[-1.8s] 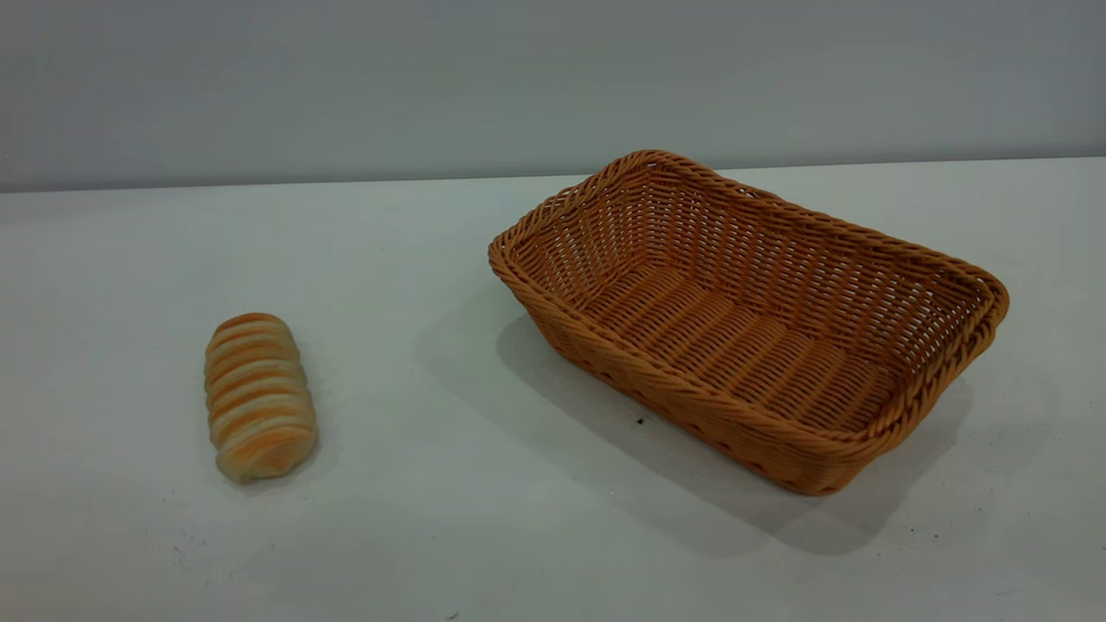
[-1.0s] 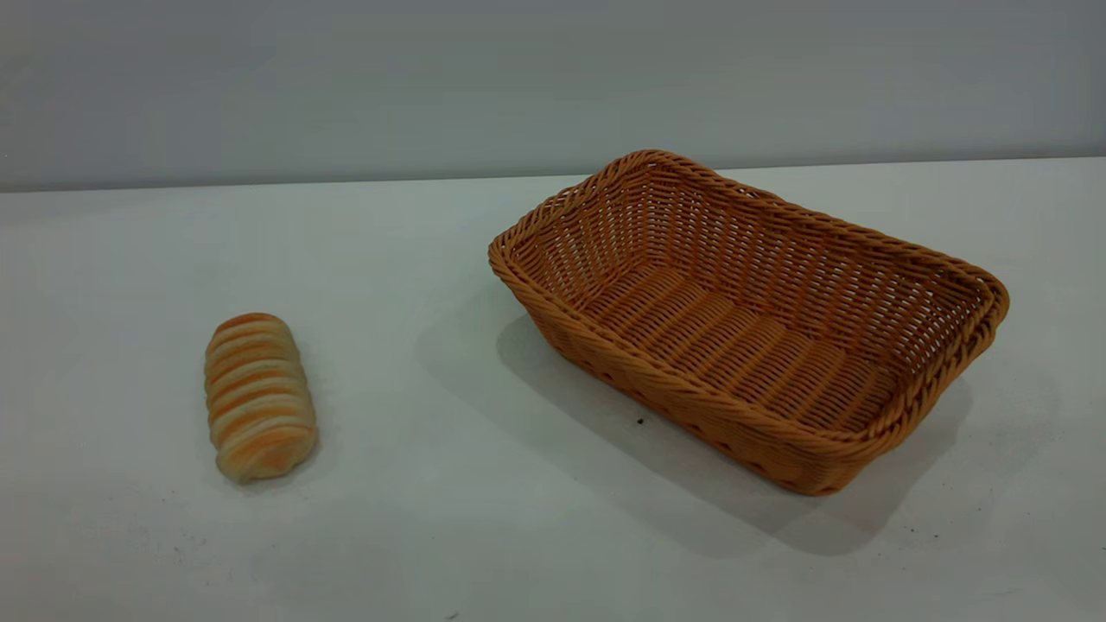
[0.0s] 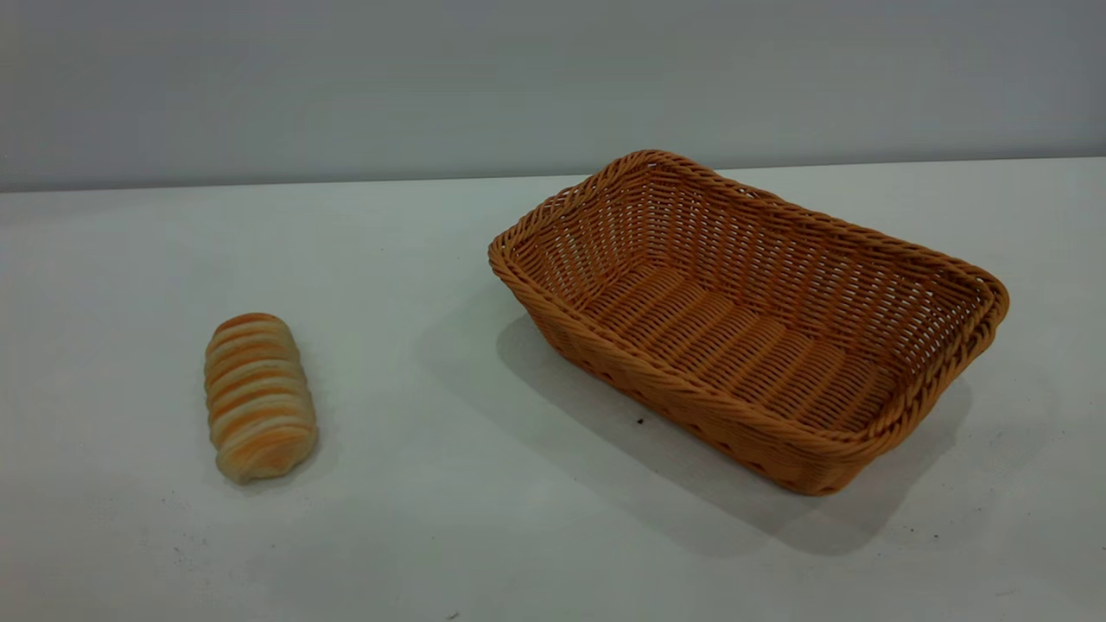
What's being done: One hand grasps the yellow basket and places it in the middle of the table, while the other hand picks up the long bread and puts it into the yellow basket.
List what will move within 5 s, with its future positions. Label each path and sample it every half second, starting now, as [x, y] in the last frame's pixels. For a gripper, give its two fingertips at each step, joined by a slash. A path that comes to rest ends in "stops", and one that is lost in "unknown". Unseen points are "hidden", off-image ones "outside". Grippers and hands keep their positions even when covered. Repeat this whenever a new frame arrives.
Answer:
orange-brown wicker basket: [747, 323] [747, 323] [747, 323] [747, 323] [747, 323] [747, 323] [747, 323] [747, 323] [747, 323] [739, 325] [686, 333]
robot's right gripper: outside outside outside outside [1094, 183]/outside [959, 254]/[1045, 295] [936, 321]/[1022, 363] [924, 352]/[1007, 393] [882, 370]/[957, 413] [857, 391]/[906, 425] [863, 388]/[868, 391]

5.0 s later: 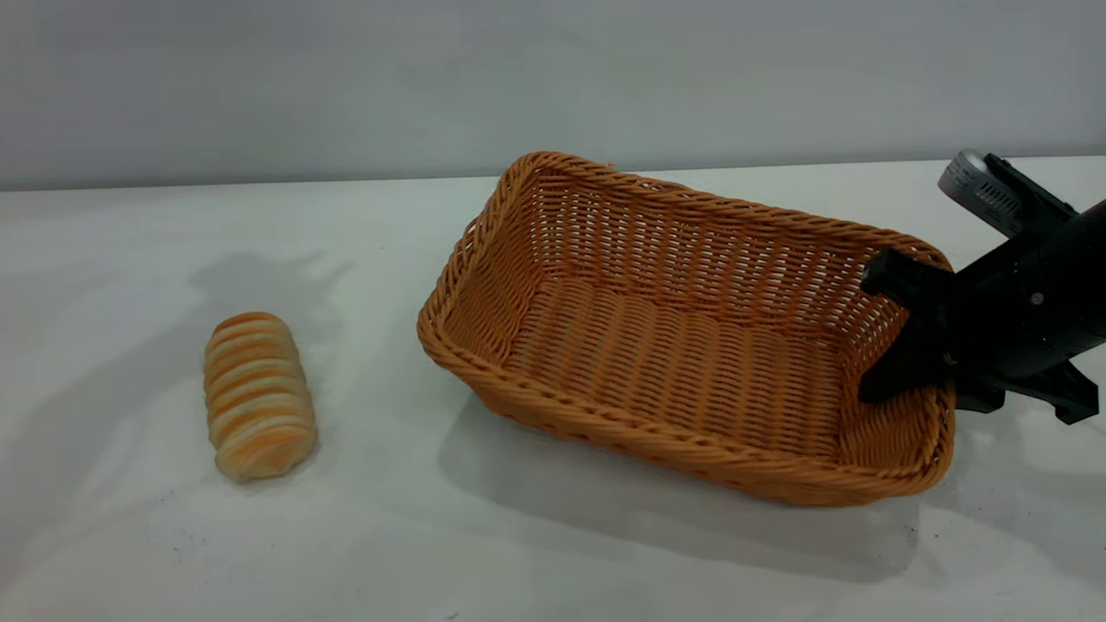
orange-brown wicker basket: [686, 332] [635, 202] [541, 270] [537, 325] [534, 360] [532, 369] stops
robot's left gripper: outside outside outside outside outside outside outside outside [231, 46]/[264, 49] [234, 238]/[266, 238] [219, 300]/[251, 302]
robot's right gripper: [863, 387]/[868, 390] [815, 255]/[819, 258] [732, 285]/[737, 287] [739, 356]/[745, 358] [721, 372]/[727, 374] [708, 373]/[731, 381] [694, 368]/[745, 384] [753, 243]/[804, 258] outside/[920, 3] outside outside

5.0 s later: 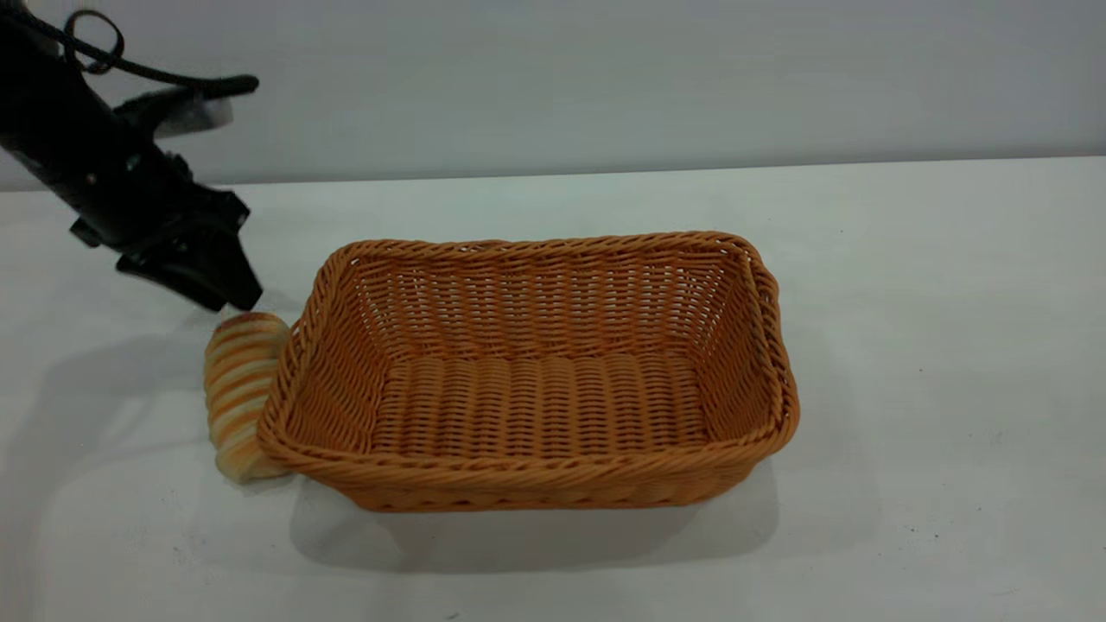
long ridged bread: [259, 396] [260, 396] [259, 393] [244, 352] [235, 188] [448, 194] [503, 297] [543, 371] stops
robot's left gripper: [223, 296]/[255, 297] [218, 333]/[250, 334] [248, 351]/[253, 351] [227, 290]/[230, 291] [220, 115]/[222, 115] [450, 114]/[452, 114] [528, 231]/[533, 232] [520, 215]/[556, 226] outside outside outside

